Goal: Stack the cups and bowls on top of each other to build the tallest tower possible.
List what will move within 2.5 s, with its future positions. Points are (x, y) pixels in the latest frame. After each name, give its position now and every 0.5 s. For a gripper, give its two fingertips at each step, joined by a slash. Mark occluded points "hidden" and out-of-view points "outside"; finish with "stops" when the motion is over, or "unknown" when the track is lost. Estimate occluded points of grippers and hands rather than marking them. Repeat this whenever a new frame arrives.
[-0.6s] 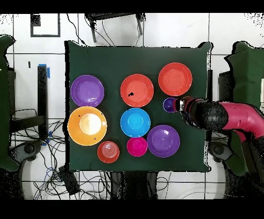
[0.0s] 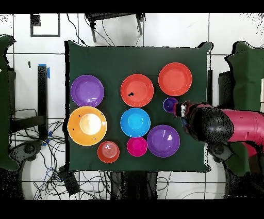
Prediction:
gripper: (180, 106)/(190, 106) (165, 114)/(174, 113) (155, 121)/(164, 119) (166, 132)/(175, 132) (172, 145)/(180, 146) (163, 160)/(171, 161)

